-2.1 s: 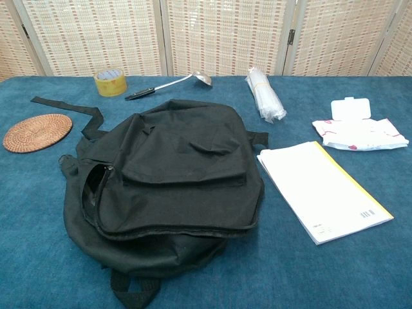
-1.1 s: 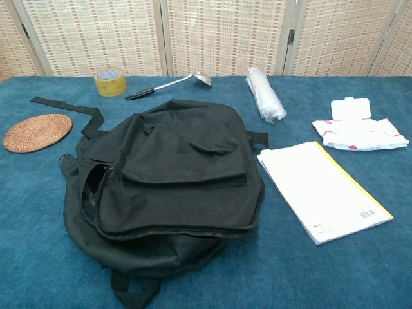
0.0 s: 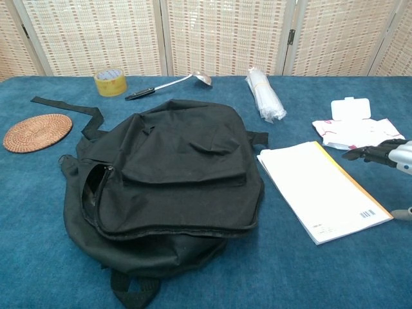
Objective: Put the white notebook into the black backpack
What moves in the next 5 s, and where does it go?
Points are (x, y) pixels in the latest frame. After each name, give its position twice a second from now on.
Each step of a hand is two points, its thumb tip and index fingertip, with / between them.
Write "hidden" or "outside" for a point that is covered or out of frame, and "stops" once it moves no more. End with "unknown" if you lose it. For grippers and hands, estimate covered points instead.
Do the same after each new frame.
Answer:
white notebook: (320, 188) (309, 184) (296, 180) (279, 175) (268, 173) (259, 171) (255, 168) (262, 159) (274, 147) (341, 95) (366, 51)
left robot hand: outside outside outside outside outside outside outside outside outside (4, 147)/(24, 88) (66, 187)/(123, 130)
right robot hand: (391, 214)/(342, 156) (375, 213)/(326, 155) (357, 208)/(316, 160) (332, 201)/(303, 164) (310, 191)/(287, 171) (292, 192)/(266, 170) (287, 186)/(268, 173) (292, 167)/(284, 163) (305, 145)/(298, 142) (380, 66)/(366, 55) outside

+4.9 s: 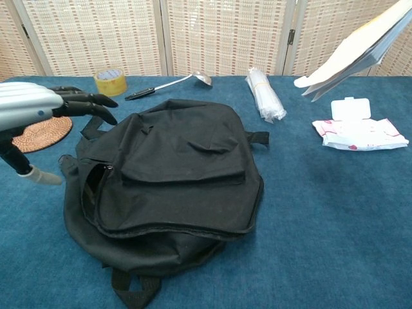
white notebook: (364, 52) (373, 48) (375, 50) (378, 55) (378, 59) (375, 59) (355, 52) (303, 56) (231, 110) (179, 149) (176, 202)
black backpack: (164, 186) (164, 186) (164, 186) (164, 186) (164, 186) (163, 185) (163, 173) (163, 158) stops
left robot hand: (60, 182)/(116, 123) (106, 225)/(167, 174) (109, 247)/(174, 193) (130, 242)/(183, 191) (148, 222)/(172, 194) (160, 181)/(174, 173) (166, 93)/(166, 73) (177, 53)/(175, 38) (181, 52)/(178, 37) (178, 49)/(173, 34) (171, 49)/(167, 34)
right robot hand: outside outside outside outside outside outside outside outside (251, 79)/(241, 61) (214, 111)/(201, 90) (209, 173)/(193, 163)

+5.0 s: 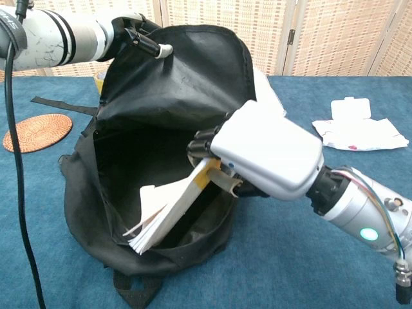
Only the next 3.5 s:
white notebook: (176, 203) (178, 198) (173, 180) (173, 167) (174, 163) (177, 169) stops
black backpack: (163, 156) (163, 156) (163, 155) (163, 155) (162, 156) (161, 159) (163, 169) (164, 185)
left robot hand: (171, 49)/(167, 34) (169, 50)/(165, 34) (169, 46)/(165, 32) (169, 46)/(166, 32) (167, 46)/(164, 32) (165, 47)/(165, 35) (167, 66)/(177, 49) (144, 63)/(157, 37)
right robot hand: (209, 172)/(193, 162) (211, 191)/(191, 176) (196, 169)/(179, 154) (195, 163)/(174, 147) (203, 165)/(165, 137) (215, 175)/(146, 122) (295, 161)/(229, 91) (368, 145)/(315, 79)

